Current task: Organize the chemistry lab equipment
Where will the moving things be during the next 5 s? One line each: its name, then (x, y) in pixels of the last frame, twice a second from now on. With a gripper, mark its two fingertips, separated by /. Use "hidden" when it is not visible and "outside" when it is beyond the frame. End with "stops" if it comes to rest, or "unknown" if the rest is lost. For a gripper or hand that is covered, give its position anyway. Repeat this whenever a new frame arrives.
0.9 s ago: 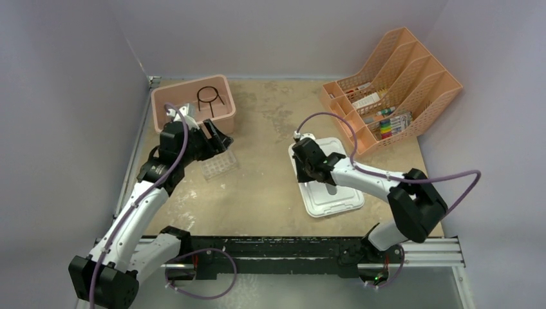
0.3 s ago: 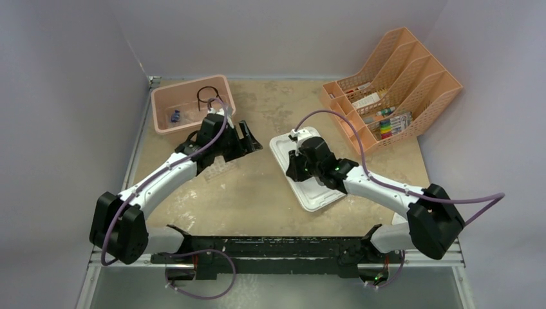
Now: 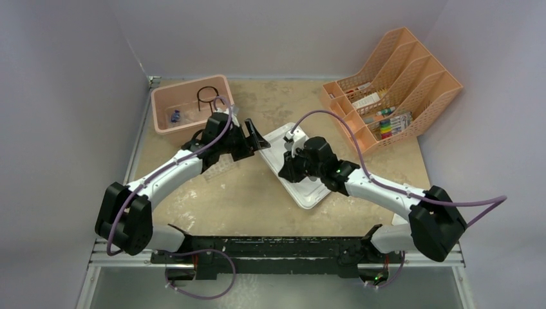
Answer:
white plastic lid: (295, 166) (294, 167) (289, 157) (269, 109) (234, 73) (203, 78) (193, 87) (190, 91) (191, 96) stops
robot's left gripper: (254, 152)/(269, 145) (261, 153)/(269, 148) (262, 145)/(264, 143) (240, 92)/(242, 90) (190, 67)/(191, 64) (172, 86)/(172, 83) (165, 98)/(165, 95) (161, 103)/(160, 100) (162, 111)/(163, 108) (154, 119)/(154, 110) (135, 140)/(139, 121)
robot's right gripper: (279, 173)/(281, 171) (277, 178)/(278, 177) (276, 173)/(283, 167) (280, 132)/(295, 131) (286, 111)/(302, 113) (280, 113)/(295, 113) (271, 117)/(284, 117) (269, 115)/(283, 115) stops

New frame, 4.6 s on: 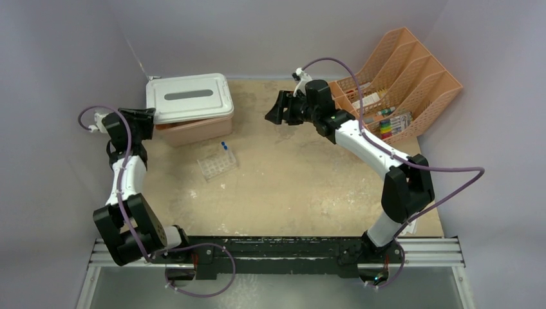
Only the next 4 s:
robot's left gripper: (151, 120)/(153, 110) (134, 140)/(139, 121) (146, 132)/(156, 114) (151, 132)/(158, 121) (150, 133)/(156, 125) (146, 135)/(157, 122) (143, 119)/(160, 105) (146, 122)/(165, 106) (126, 138)/(148, 119)
robot's right gripper: (266, 116)/(280, 116) (266, 116)/(279, 115) (262, 116)/(276, 115) (257, 115)/(271, 114) (251, 118)/(265, 116) (253, 120)/(267, 118) (260, 116)/(276, 115) (295, 125)/(314, 124) (334, 125)/(356, 127)

